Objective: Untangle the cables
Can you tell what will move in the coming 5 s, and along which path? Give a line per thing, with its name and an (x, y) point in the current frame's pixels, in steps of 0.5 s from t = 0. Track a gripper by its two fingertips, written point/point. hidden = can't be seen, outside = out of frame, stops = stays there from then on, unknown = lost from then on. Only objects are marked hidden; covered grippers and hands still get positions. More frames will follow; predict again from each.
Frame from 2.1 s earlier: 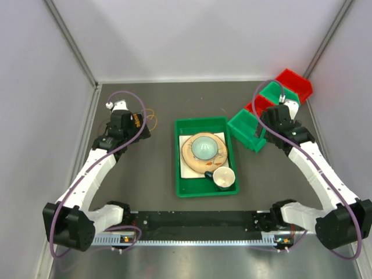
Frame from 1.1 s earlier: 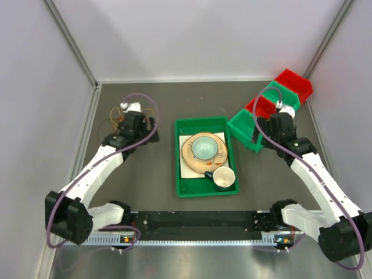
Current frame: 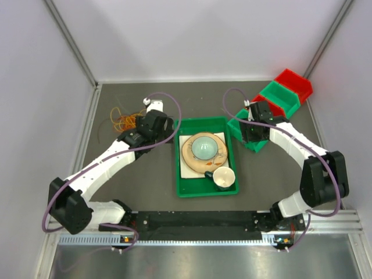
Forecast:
green tray: (206, 156) (206, 157) (205, 157) (204, 157) (196, 160) stops
white square plate: (204, 155) (203, 155) (202, 156) (201, 156) (192, 159) stops
tan round plate: (205, 152) (204, 152) (203, 153) (202, 153) (193, 156) stops
pale teal bowl: (205, 148) (204, 148) (203, 148) (202, 148) (193, 151) stops
row of green and red bins: (271, 110) (271, 110) (271, 110) (271, 110) (271, 110) (271, 110) (274, 113) (276, 116) (273, 110) (270, 110) (270, 110)
robot's left gripper: (148, 134)/(169, 135) (148, 134)/(169, 135) (146, 133)/(167, 134) (146, 133)/(167, 134) (146, 133)/(166, 134) (145, 133)/(166, 134) (145, 133)/(166, 134) (145, 133)/(166, 134) (144, 133)/(165, 134) (143, 134)/(164, 135) (123, 131)/(142, 125)
robot's right gripper: (245, 141)/(257, 139) (243, 135)/(253, 134) (231, 134)/(243, 134) (225, 146)/(232, 147) (212, 146)/(219, 146) (235, 130)/(250, 128) (240, 137)/(248, 135) (232, 126)/(232, 126) (219, 106)/(222, 107) (210, 95)/(225, 98) (230, 121)/(248, 123)

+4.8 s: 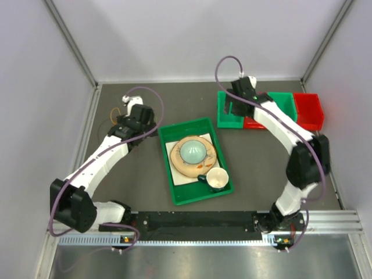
yellow cable: (126, 121) (126, 121) (126, 121) (126, 121) (126, 121) (126, 121) (126, 121) (126, 121) (129, 121) (139, 113) (142, 104)
orange cable: (128, 127) (128, 127) (128, 127) (128, 127) (128, 127) (128, 127) (128, 127) (128, 127) (130, 123) (138, 109) (139, 98)
orange cable: (130, 126) (130, 126) (130, 126) (130, 126) (130, 126) (130, 126) (130, 126) (130, 126) (130, 125) (140, 116) (143, 109)
thin dark cable: (113, 125) (113, 125) (113, 125) (113, 125) (113, 125) (113, 125) (113, 125) (113, 125) (115, 125) (123, 123) (134, 121)
robot's left gripper: (130, 134)/(150, 130) (119, 128)/(134, 121) (128, 124)/(128, 124) (121, 103)/(125, 101) (127, 119)/(137, 116) (132, 116)/(142, 111) (134, 117)/(142, 112) (137, 119)/(142, 115) (135, 105)/(135, 105) (135, 83)/(135, 83) (128, 58)/(128, 58)
robot's right gripper: (229, 111)/(246, 113) (230, 127)/(248, 129) (229, 127)/(247, 129) (226, 127)/(244, 129) (225, 128)/(242, 130) (224, 130)/(242, 131) (224, 130)/(241, 132) (224, 130)/(241, 132) (224, 130)/(241, 132) (210, 126)/(226, 128) (175, 105)/(190, 106)

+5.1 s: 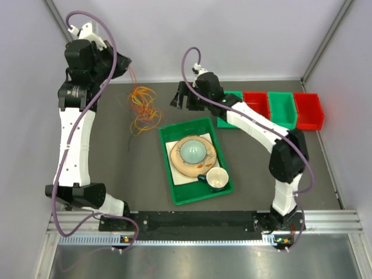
yellow cable: (142, 103) (137, 103) (136, 103) (138, 104) (148, 99) (157, 96) (162, 100) (178, 109) stops
orange cable: (138, 96) (134, 96) (131, 96) (134, 98) (127, 86) (118, 72) (119, 75) (154, 107) (165, 117) stops
orange cable: (143, 108) (140, 109) (139, 109) (140, 111) (142, 107) (145, 103) (148, 107) (162, 117) (166, 119) stops
thin dark cable: (136, 121) (133, 123) (132, 123) (132, 124) (136, 120) (140, 114) (139, 119) (144, 129) (154, 126) stops
robot's left gripper: (129, 60)/(129, 60) (127, 62)/(127, 62) (121, 62)/(121, 62) (127, 67)/(127, 67) (101, 65)/(101, 65) (65, 28)/(65, 28) (64, 26)/(64, 26) (117, 81)/(117, 81) (119, 101)/(132, 90) (157, 92)/(164, 87) (171, 101)/(175, 98)
robot's right gripper: (171, 104)/(186, 105) (144, 101)/(156, 100) (142, 102)/(154, 101) (140, 102)/(143, 101) (159, 110)/(159, 110) (176, 100)/(176, 100) (183, 108)/(183, 108) (192, 103)/(192, 103) (192, 98)/(192, 98) (183, 91)/(183, 91) (183, 93)/(183, 93)

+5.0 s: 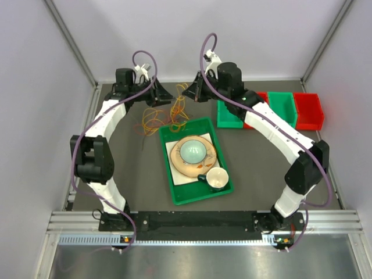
yellow cable: (179, 108) (179, 109) (180, 110) (176, 107) (185, 103) (199, 101) (189, 86) (174, 70) (210, 64) (211, 66) (208, 67)
orange cable: (166, 119) (166, 119) (166, 119) (162, 114) (147, 101) (145, 95) (151, 100) (159, 108) (162, 114) (166, 115) (170, 116)
orange cable: (167, 119) (167, 119) (167, 119) (163, 118) (157, 120) (164, 118) (172, 116) (171, 114) (173, 116) (175, 115) (177, 115)
thin dark cable: (157, 125) (157, 125) (157, 125) (156, 124) (160, 121) (173, 118) (183, 114) (185, 115) stops
robot's left gripper: (171, 101)/(175, 98) (175, 108)/(180, 106) (179, 113)/(183, 111) (175, 106)/(175, 106) (116, 74)/(116, 74) (97, 68)/(97, 68) (104, 74)/(104, 74) (129, 113)/(129, 113) (121, 120)/(121, 120) (119, 122)/(128, 114) (157, 98)/(171, 94)
robot's right gripper: (183, 93)/(183, 93) (182, 95)/(182, 95) (181, 95)/(181, 95) (185, 96)/(185, 96) (218, 102)/(218, 102) (238, 99)/(238, 99) (223, 75)/(223, 75) (190, 39)/(190, 39) (233, 33)/(233, 33) (235, 40)/(235, 40) (227, 42)/(227, 42)

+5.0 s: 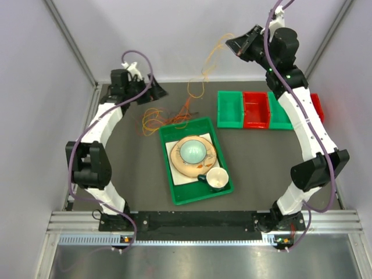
yellow cable: (208, 67) (208, 66) (210, 71) (221, 87) (234, 83) (247, 60) (232, 71) (226, 75) stops
orange cable: (170, 116) (170, 116) (164, 112) (139, 96) (130, 104) (135, 104) (140, 109) (142, 112) stops
orange cable: (177, 115) (177, 115) (176, 114) (172, 111) (180, 113) (181, 107) (185, 108) stops
robot's left gripper: (154, 98)/(168, 94) (182, 101)/(195, 100) (188, 99)/(188, 99) (111, 79)/(111, 79) (106, 81)/(106, 81) (109, 96)/(109, 96) (134, 95)/(148, 89) (171, 82)/(183, 82) (186, 93)/(194, 93) (198, 89)/(207, 92) (201, 95)/(207, 97)
robot's right gripper: (227, 42)/(227, 42) (226, 41)/(226, 41) (227, 43)/(227, 43) (251, 80)/(251, 80) (272, 69)/(272, 69) (288, 44)/(288, 44) (242, 62)/(242, 62) (244, 56)/(244, 56) stops

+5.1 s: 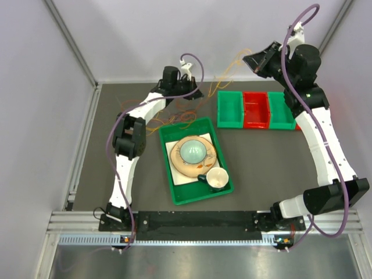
yellow cable: (226, 75) (216, 78) (202, 80) (204, 89) (215, 90) (219, 85) (212, 68) (192, 67) (180, 65) (183, 62) (185, 59)
orange cable: (142, 112) (139, 113) (133, 114) stops
orange cable: (188, 109) (167, 90) (132, 60) (128, 60) (121, 61) (130, 72) (168, 104) stops
thin dark cable: (182, 116) (178, 114) (171, 111) (177, 109) (189, 106) (199, 106) (206, 108) (202, 109) stops
robot's left gripper: (203, 96)/(203, 96) (171, 69)/(171, 69) (105, 19)/(105, 19) (88, 6)/(88, 6) outside (99, 40)/(99, 40) (131, 58)/(143, 51) (152, 95)/(162, 91) (177, 105)/(188, 106) (185, 109)/(198, 112) (192, 101)/(201, 103)
robot's right gripper: (245, 58)/(245, 58) (242, 64)/(242, 64) (232, 74)/(232, 74) (233, 78)/(233, 78) (254, 89)/(254, 89) (253, 77)/(253, 77) (224, 45)/(224, 45) (199, 37)/(199, 37) (184, 42)/(184, 42) (187, 38)/(187, 38) (191, 34)/(191, 34)

